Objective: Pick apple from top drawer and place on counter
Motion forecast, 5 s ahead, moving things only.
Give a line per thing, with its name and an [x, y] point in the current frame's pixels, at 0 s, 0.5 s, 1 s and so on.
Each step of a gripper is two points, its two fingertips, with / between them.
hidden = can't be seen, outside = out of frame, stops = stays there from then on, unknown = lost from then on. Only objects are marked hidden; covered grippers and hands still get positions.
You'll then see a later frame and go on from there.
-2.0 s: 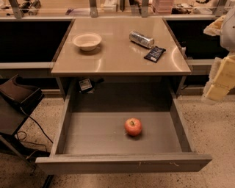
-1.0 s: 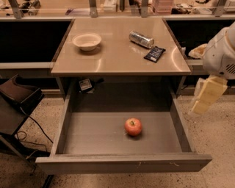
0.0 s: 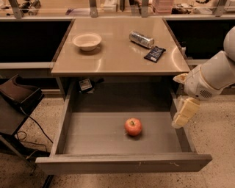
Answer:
red apple: [133, 127] [133, 127] [133, 127] [133, 127] [133, 127] [133, 127] [133, 127] [133, 126] [133, 125] [133, 124] [134, 119]
robot gripper: [174, 79]/[175, 126] [156, 87]/[159, 131] [141, 95]/[145, 135] [139, 98]/[143, 138] [138, 101]/[140, 141] [135, 104]/[138, 143] [130, 108]/[135, 144] [131, 109]/[135, 143] [130, 112]/[133, 140] [130, 114]/[131, 136] [131, 110]/[132, 131]

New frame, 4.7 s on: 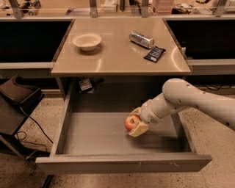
red apple: [133, 124] [135, 116] [136, 101] [139, 87] [140, 75] [140, 67] [140, 65] [139, 65] [139, 59] [137, 58] [136, 57]
robot gripper: [130, 115]/[131, 135] [131, 107]/[132, 130] [133, 91]/[133, 115] [135, 78]/[135, 100] [137, 66]/[135, 87] [137, 59]/[136, 79] [138, 57]/[136, 76] [137, 57]/[135, 75] [137, 52]/[136, 70] [136, 51]/[133, 67] [135, 51]/[133, 66]

